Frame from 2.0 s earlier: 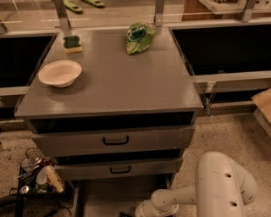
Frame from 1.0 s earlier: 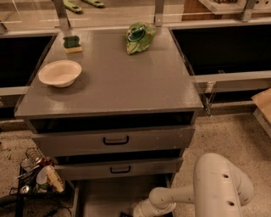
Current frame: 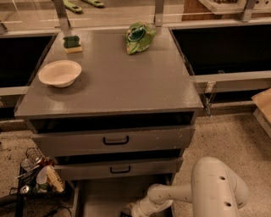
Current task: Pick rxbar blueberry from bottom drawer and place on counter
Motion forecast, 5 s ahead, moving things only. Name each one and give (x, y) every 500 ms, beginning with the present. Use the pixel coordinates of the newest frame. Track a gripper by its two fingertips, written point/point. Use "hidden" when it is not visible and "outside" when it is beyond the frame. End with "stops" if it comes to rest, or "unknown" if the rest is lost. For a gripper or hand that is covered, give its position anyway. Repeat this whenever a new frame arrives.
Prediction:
robot gripper: (127, 206)/(129, 215) (128, 203)/(129, 215) (128, 202)/(130, 215) (129, 202)/(130, 215) (131, 202)/(130, 215) (132, 203)/(129, 215) (133, 203)/(129, 215) stops

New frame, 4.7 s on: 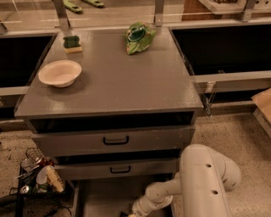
robot gripper: (134, 205)/(128, 215) (132, 205)/(127, 215) (131, 205)/(127, 215) (132, 210)/(126, 215) (132, 211)/(126, 215) (132, 211)/(126, 215) (132, 211)/(126, 215) (132, 209)/(126, 215) (130, 205)/(128, 215) (132, 205)/(128, 215) (133, 205)/(128, 215)

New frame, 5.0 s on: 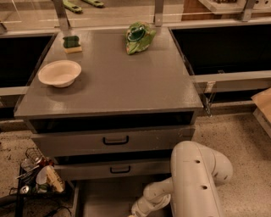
robot gripper: (133, 205)/(128, 215) (134, 205)/(130, 215) (135, 206)/(134, 215) (134, 206)/(136, 215) (137, 206)/(138, 215) (145, 206)/(146, 215) (148, 206)/(148, 215) (156, 201)/(155, 215) (165, 198)/(161, 215) (177, 196)/(166, 215) (188, 195)/(172, 215)

